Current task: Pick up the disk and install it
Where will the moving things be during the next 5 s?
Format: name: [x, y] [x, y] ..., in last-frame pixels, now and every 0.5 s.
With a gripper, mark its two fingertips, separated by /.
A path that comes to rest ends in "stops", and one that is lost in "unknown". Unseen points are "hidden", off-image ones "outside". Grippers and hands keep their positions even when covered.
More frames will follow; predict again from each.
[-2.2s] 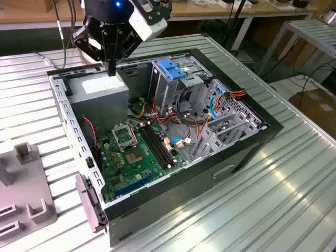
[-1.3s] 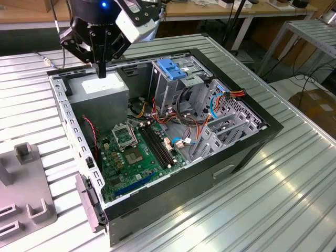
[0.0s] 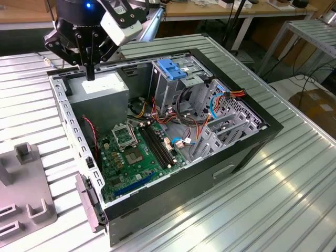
gripper: [94, 80]/[94, 80] [89, 81]/[89, 81] [84, 82]/[84, 82] [81, 83]/[81, 83] [75, 85]/[75, 85] [71, 86]/[71, 86] [63, 88]/[63, 88] [55, 89]/[55, 89] [48, 91]/[48, 91] [41, 93]/[41, 93] [35, 94]/[35, 94]

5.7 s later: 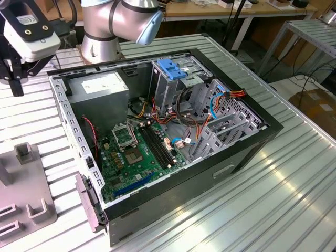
gripper: [25, 97]/[25, 97] [14, 99]/[14, 99] [4, 102]/[3, 102] outside outside outside outside outside outside outside outside

